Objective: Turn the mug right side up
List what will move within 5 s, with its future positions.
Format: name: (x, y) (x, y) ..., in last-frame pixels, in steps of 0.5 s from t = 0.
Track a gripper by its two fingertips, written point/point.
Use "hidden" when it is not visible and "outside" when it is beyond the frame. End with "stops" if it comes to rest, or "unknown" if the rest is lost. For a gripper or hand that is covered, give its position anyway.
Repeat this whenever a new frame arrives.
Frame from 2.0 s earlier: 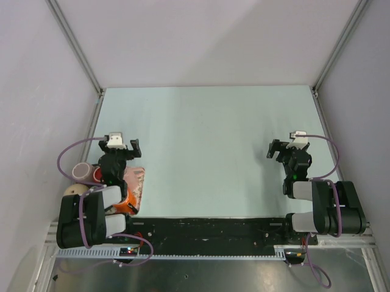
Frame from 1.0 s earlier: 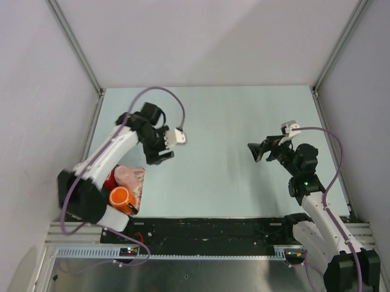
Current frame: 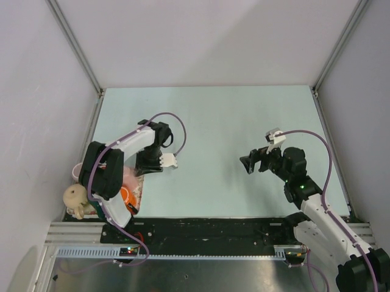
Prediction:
pink mug: (127, 178) (127, 178) (135, 165) (164, 133) (177, 127) (220, 114) (273, 96) (289, 100) (288, 100) hidden hidden
robot's left gripper: (137, 169)/(137, 176) (139, 171)/(139, 177) (146, 160)/(146, 160) (173, 117)/(174, 118) (185, 114)/(185, 114) (179, 96)/(192, 107) (149, 85)/(168, 96) (152, 104)/(169, 114) (151, 104)/(168, 114) (144, 110)/(159, 124) (126, 154)/(133, 169)
robot's right gripper: (240, 158)/(257, 150) (241, 158)/(259, 149) (240, 156)/(257, 148) (203, 149)/(216, 142) (185, 134)/(191, 128) (197, 121)/(197, 121) (266, 99)/(267, 99) (285, 103)/(286, 103) (278, 105)/(283, 105) (272, 98)/(290, 96) (260, 89)/(282, 83)

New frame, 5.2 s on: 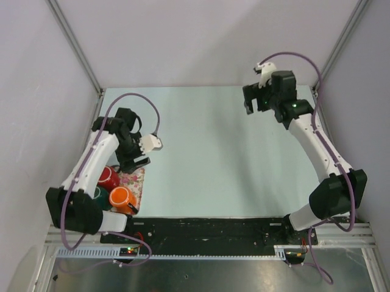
orange mug: (123, 200) (123, 200) (123, 200) (124, 198) (128, 192) (137, 181) (145, 169) (168, 127) (184, 117) (217, 117) (274, 116)
robot's left gripper: (126, 156)/(132, 173) (146, 190)/(137, 208) (144, 194)/(128, 209) (135, 196)/(126, 207) (139, 188)/(131, 201) (135, 199)/(133, 202) (155, 176)/(155, 178) (178, 104)/(179, 105) (193, 105)/(194, 106) (188, 93)/(200, 107) (161, 91)/(182, 104)
robot's right gripper: (246, 104)/(266, 97) (234, 132)/(253, 125) (237, 138)/(256, 132) (238, 139)/(257, 133) (238, 140)/(257, 134) (237, 141)/(256, 135) (236, 140)/(255, 133) (217, 135)/(225, 126) (200, 126)/(199, 117) (197, 120)/(197, 120) (278, 116)/(279, 116)

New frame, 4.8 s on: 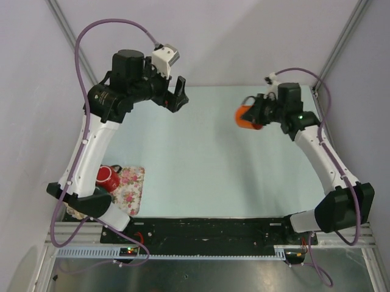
orange mug: (249, 115) (318, 117) (311, 116) stops
red mug: (107, 178) (107, 178) (107, 178) (107, 178) (107, 178) (107, 178) (118, 174) (152, 130) (166, 119) (208, 100) (258, 109)
robot's left gripper: (168, 86)/(188, 99) (156, 107)/(175, 120) (149, 127)/(166, 143) (139, 147)/(149, 166) (115, 155)/(123, 169) (112, 169)/(117, 175) (122, 168)/(123, 168) (155, 114)/(156, 115) (168, 106)/(168, 106) (151, 88)/(169, 101) (132, 117)/(152, 128)
robot's right gripper: (241, 117)/(242, 117) (310, 116)/(311, 116) (304, 117)/(305, 118) (296, 111)/(311, 116) (297, 91)/(318, 97) (287, 106)/(307, 110) (277, 105)/(298, 108) (197, 115)/(204, 107) (175, 121)/(174, 116) (191, 107)/(191, 107) (257, 104)/(257, 104)

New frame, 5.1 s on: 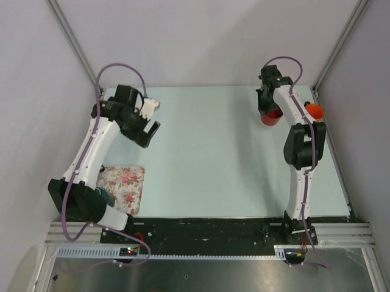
red mug: (271, 114) (275, 117) (278, 119) stops
mauve mug with black handle: (85, 173) (85, 173) (85, 173) (85, 173) hidden hidden (109, 143) (141, 125) (178, 110) (236, 105) (255, 106)
robot's left gripper: (130, 133)/(148, 145) (126, 159)/(138, 173) (113, 169)/(122, 186) (99, 154)/(107, 168) (94, 159)/(99, 170) (98, 168)/(98, 169) (114, 132)/(114, 132) (151, 95)/(152, 95) (164, 92)/(167, 95) (135, 88)/(155, 99) (129, 121)/(147, 133)
robot's right gripper: (263, 114)/(264, 114) (272, 123)/(272, 123) (265, 122)/(278, 121) (254, 107)/(275, 104) (250, 114)/(271, 110) (249, 115)/(270, 111) (234, 111)/(255, 106) (173, 115)/(183, 106) (165, 117)/(165, 116) (234, 112)/(235, 112) (249, 110)/(251, 110)

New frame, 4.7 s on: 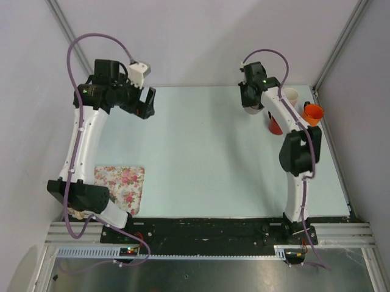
mauve mug with black handle: (252, 103) (257, 108) stops
dark green mug: (101, 200) (101, 200) (101, 200) (101, 200) (101, 200) (101, 200) (101, 200) (109, 189) (117, 179) (119, 169) (122, 160)
robot's left gripper: (135, 102)/(154, 112) (126, 129)/(143, 142) (123, 137)/(139, 152) (103, 157)/(120, 170) (89, 191)/(112, 191) (85, 193)/(109, 191) (90, 196)/(109, 194) (98, 188)/(116, 187) (106, 173)/(123, 175) (111, 165)/(126, 166) (114, 157)/(129, 158)
robot's right gripper: (244, 106)/(246, 106) (249, 112)/(251, 112) (245, 112)/(256, 111) (244, 103)/(263, 100) (227, 108)/(247, 102) (227, 114)/(247, 107) (228, 115)/(247, 108) (227, 116)/(246, 109) (192, 136)/(208, 129) (148, 155)/(158, 157) (138, 147)/(143, 158)

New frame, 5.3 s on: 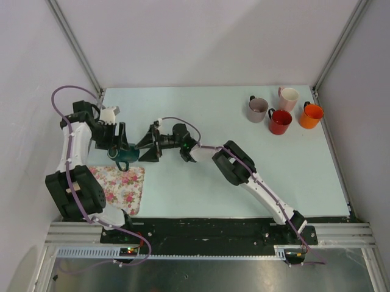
dark green mug: (124, 155) (125, 148) (129, 148) (133, 146) (140, 140) (165, 143) (237, 147) (307, 151) (309, 141) (308, 130) (307, 129)
robot's left gripper: (115, 149)/(130, 149) (117, 141)/(131, 141) (122, 142)/(136, 143) (125, 137)/(137, 137) (131, 133)/(142, 132) (122, 125)/(138, 125) (111, 125)/(130, 127) (110, 124)/(129, 127) (108, 128)/(128, 132) (106, 131)/(126, 136) (96, 143)/(117, 147)
robot's right gripper: (135, 148)/(139, 159) (138, 144)/(139, 153) (140, 142)/(141, 150) (140, 142)/(139, 146) (145, 138)/(145, 138) (159, 139)/(159, 139) (208, 131)/(209, 131) (298, 146)/(299, 146) (303, 130)/(304, 130) (299, 129)/(303, 129) (297, 122)/(317, 123)

